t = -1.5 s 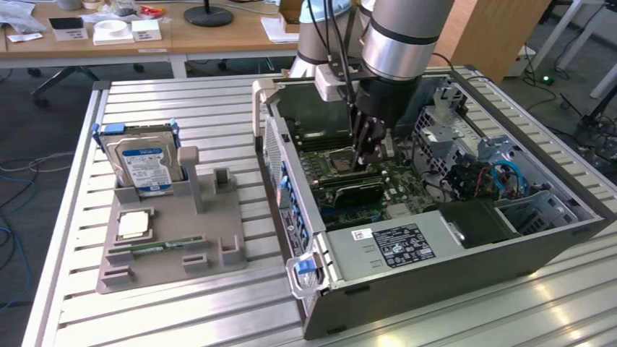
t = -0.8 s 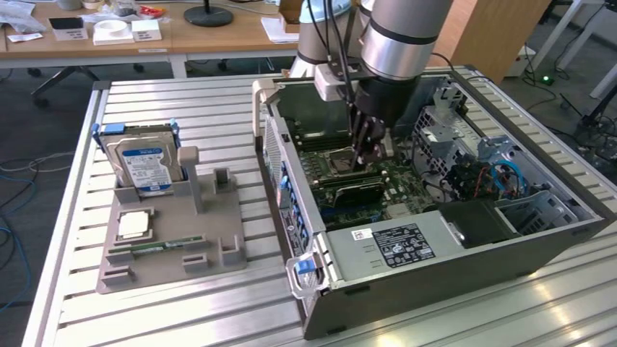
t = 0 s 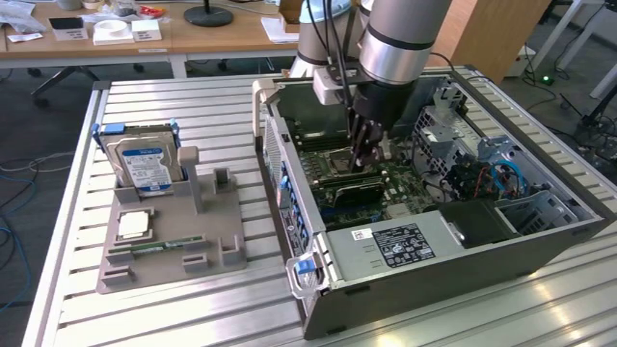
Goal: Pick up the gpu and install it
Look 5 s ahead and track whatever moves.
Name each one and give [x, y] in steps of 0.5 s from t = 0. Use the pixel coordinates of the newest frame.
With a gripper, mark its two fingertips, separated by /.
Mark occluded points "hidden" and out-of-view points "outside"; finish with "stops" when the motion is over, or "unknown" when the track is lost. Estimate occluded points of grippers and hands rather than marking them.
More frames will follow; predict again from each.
gripper: [355, 170]/[355, 171] [354, 171]/[354, 172] [355, 172]/[355, 172] [354, 175]/[354, 175] [353, 179]/[353, 179] [353, 179]/[353, 180] stops

